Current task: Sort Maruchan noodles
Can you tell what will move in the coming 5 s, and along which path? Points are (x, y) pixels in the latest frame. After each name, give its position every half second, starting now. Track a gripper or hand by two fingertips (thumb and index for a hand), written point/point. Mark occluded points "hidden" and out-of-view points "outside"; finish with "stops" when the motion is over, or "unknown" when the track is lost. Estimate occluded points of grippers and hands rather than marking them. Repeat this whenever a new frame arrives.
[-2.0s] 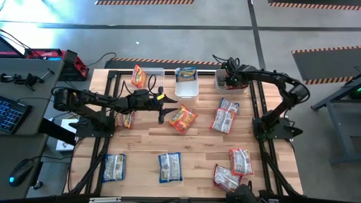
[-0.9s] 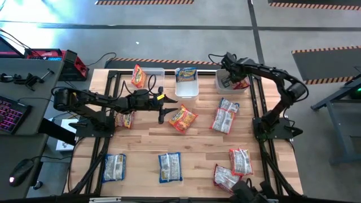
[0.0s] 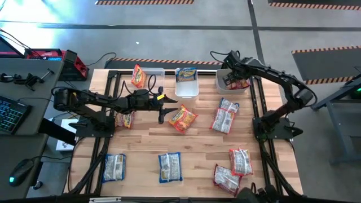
robot's left gripper: (178, 103)/(178, 109) (178, 103)/(178, 108) (185, 108)/(185, 113) (203, 120)/(204, 125) (212, 120)/(214, 128) (214, 122)/(216, 130) (214, 121)/(216, 129) (215, 123)/(217, 131) (215, 131)/(215, 133) (205, 130)/(205, 130) (194, 111)/(194, 111)
robot's right gripper: (234, 77)/(240, 74) (241, 77)/(245, 74) (225, 90)/(225, 90) (223, 95)/(223, 95) (224, 94)/(224, 94) (224, 93)/(224, 93) (224, 93)/(224, 93) (224, 93)/(224, 93) (223, 95)/(223, 95) (228, 104)/(230, 103) (234, 109)/(241, 111)

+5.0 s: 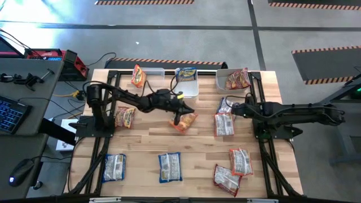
blue noodle packet: (226, 109) (224, 108) (214, 109) (210, 110) (208, 111) (208, 111) (208, 109) (209, 108) (210, 110) (208, 110) (205, 109)
robot's left gripper: (194, 111)/(194, 111) (193, 111)/(193, 111) (193, 111)/(193, 111) (195, 119)/(195, 125) (206, 120)/(205, 128) (205, 117)/(205, 123) (205, 122)/(205, 122) (206, 111)/(206, 111) (207, 110)/(207, 110) (207, 108)/(207, 108) (207, 107)/(207, 107)
robot's right gripper: (234, 109)/(241, 111) (229, 108)/(236, 110) (224, 108)/(224, 108) (216, 106)/(216, 106) (215, 107)/(215, 107) (214, 108)/(214, 108) (212, 110)/(212, 110) (214, 115)/(217, 108) (212, 113)/(215, 104) (206, 115)/(210, 106) (206, 114)/(209, 107)

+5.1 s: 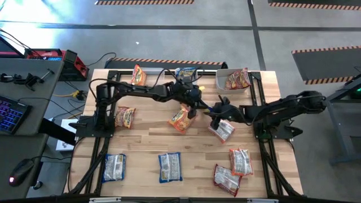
blue noodle packet: (204, 109) (199, 106) (197, 104) (199, 103) (198, 101) (193, 89) (187, 74) stops
hand on the left: outside outside outside outside outside outside (164, 201)/(160, 196) (167, 198)/(162, 191) (169, 196)/(164, 186) (170, 194)/(165, 184) (170, 193)/(166, 183)
robot's left gripper: (207, 107)/(207, 107) (196, 101)/(195, 105) (193, 99)/(192, 107) (196, 97)/(195, 105) (197, 100)/(197, 102) (188, 90)/(188, 91) (180, 75)/(180, 75) (185, 75)/(185, 75) (188, 75)/(188, 75) (186, 74)/(186, 75) (184, 73)/(184, 73)
robot's right gripper: (206, 113)/(209, 109) (202, 111)/(203, 108) (199, 108)/(200, 105) (199, 106)/(200, 103) (199, 104)/(200, 101) (201, 103)/(203, 97) (203, 102)/(204, 99) stops

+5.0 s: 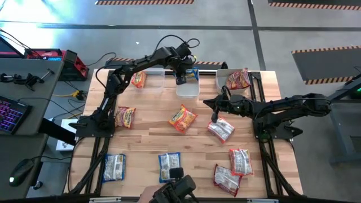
hand on the left: (170, 193)/(166, 183) (171, 191)/(168, 180) (173, 191)/(170, 180) (172, 196)/(168, 188) (169, 201)/(164, 196) (170, 202)/(164, 198) (170, 202)/(165, 199) outside outside outside outside
robot's left gripper: (184, 73)/(184, 73) (184, 72)/(185, 75) (187, 72)/(188, 76) (187, 75)/(187, 78) (187, 86)/(187, 86) (188, 83)/(188, 83) (190, 82)/(190, 82) (180, 85)/(180, 85) (179, 87)/(179, 87) stops
robot's right gripper: (203, 101)/(203, 101) (203, 101)/(203, 101) (203, 102)/(203, 101) (204, 102)/(204, 102) (203, 102)/(203, 102) (204, 101)/(204, 101) (205, 97)/(207, 94) (194, 83)/(198, 77) (192, 82)/(194, 78) (193, 78)/(193, 77) (193, 76)/(193, 76)

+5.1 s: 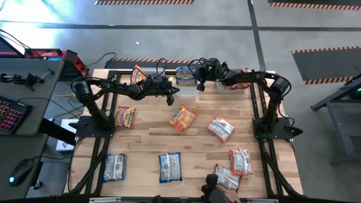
orange noodle packet, white label: (241, 162) (241, 162) (241, 162) (241, 162) (241, 162) (241, 162) (241, 161) (240, 158) (234, 153) (224, 148) (214, 155)
robot's left gripper: (180, 90)/(180, 90) (179, 90)/(179, 90) (180, 90)/(180, 90) (182, 96)/(182, 96) (186, 101)/(186, 101) (186, 102)/(186, 102) (186, 101)/(186, 101) (187, 101)/(187, 101) (187, 102)/(187, 102) (194, 117)/(193, 120) (194, 122)/(192, 127)
robot's right gripper: (193, 76)/(193, 75) (192, 77)/(193, 73) (200, 73)/(202, 68) (218, 96)/(218, 95) (229, 128)/(229, 128) (236, 166)/(237, 162) (240, 176)/(244, 165) (241, 167)/(243, 163) (237, 155)/(238, 155) (224, 140)/(224, 140) (217, 154)/(218, 152)

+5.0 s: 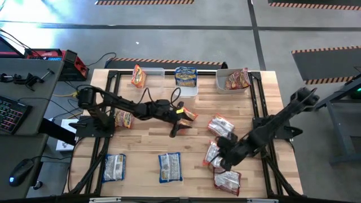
orange noodle packet, white label: (214, 155) (215, 154) (215, 151) (213, 146) (204, 141) (197, 134) (193, 129) (192, 127) stops
robot's left gripper: (194, 122)/(192, 127) (194, 121)/(194, 126) (194, 124)/(194, 128) (193, 128)/(191, 132) (190, 133)/(186, 141) (193, 129)/(188, 139) (194, 123)/(190, 133) (196, 120)/(192, 130) (195, 117)/(192, 127) (194, 119)/(191, 129) (190, 123)/(189, 127)
robot's right gripper: (217, 154)/(218, 152) (209, 167)/(212, 156) (213, 162)/(214, 158) (211, 153)/(211, 153) (201, 144)/(201, 144) (198, 136)/(198, 136) (198, 129)/(198, 129) (197, 129)/(197, 129) (198, 129)/(198, 129) (198, 129)/(198, 129) (196, 126)/(196, 125)

